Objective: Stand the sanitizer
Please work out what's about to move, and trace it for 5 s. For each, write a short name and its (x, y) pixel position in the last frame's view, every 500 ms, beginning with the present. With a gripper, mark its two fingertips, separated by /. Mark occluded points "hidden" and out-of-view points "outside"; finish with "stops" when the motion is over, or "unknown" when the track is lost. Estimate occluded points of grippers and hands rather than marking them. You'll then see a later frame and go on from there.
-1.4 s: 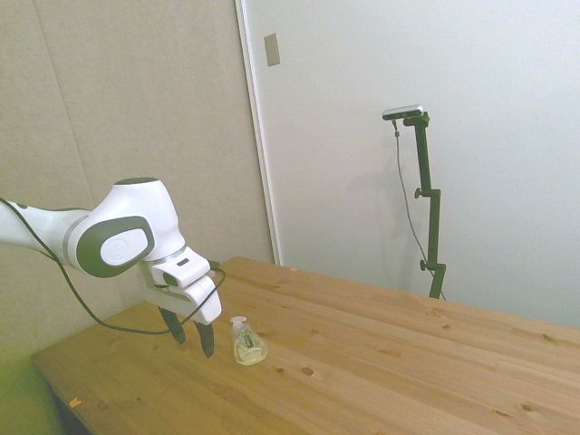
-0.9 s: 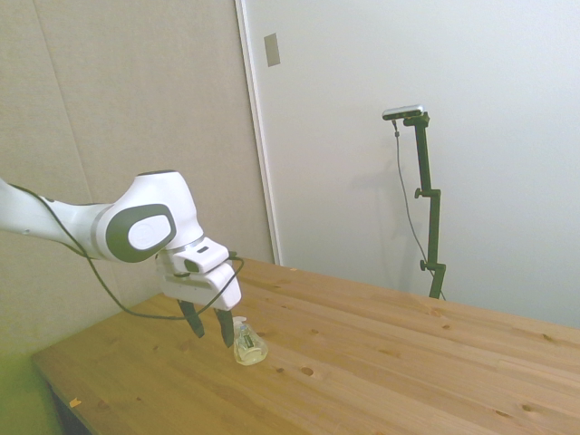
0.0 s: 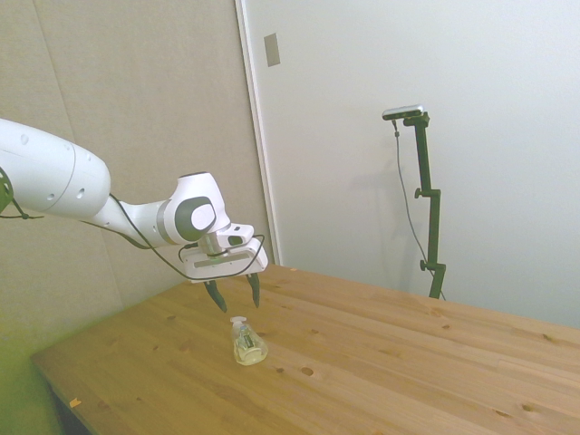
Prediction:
clear sanitizer pump bottle: (248, 344) (248, 344) (248, 344) (245, 345) (239, 347) (234, 348) (234, 345) (254, 327) (278, 311) (318, 297) (345, 293)
gripper: (257, 303)/(228, 307) (254, 309)/(225, 314) (251, 314)/(221, 317) (251, 321)/(221, 325) (246, 323)/(228, 325) (242, 323)/(236, 324) (256, 315)/(255, 315) (279, 295)/(278, 294) (300, 276)/(300, 276) (328, 260)/(328, 260) (349, 257)/(349, 257)

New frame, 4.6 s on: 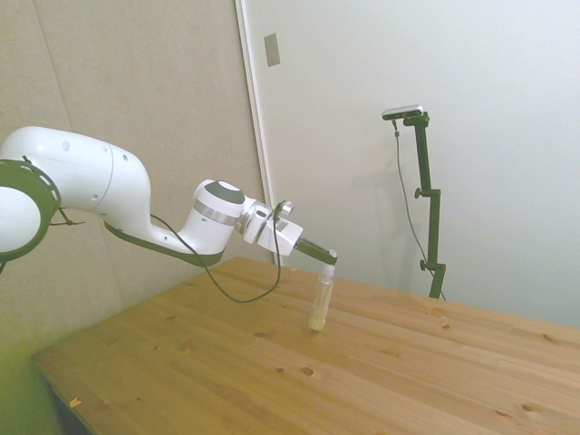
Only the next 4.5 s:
clear sanitizer pump bottle: (323, 295) (347, 293) (349, 295) stops
gripper: (332, 259)/(332, 258) (350, 258)/(350, 257) (350, 261)/(350, 260) (349, 263)/(350, 260) (351, 268)/(353, 261) (348, 276)/(350, 265) (321, 272)/(321, 258) (277, 289)/(269, 275) (254, 304)/(237, 292) (238, 311)/(210, 302)

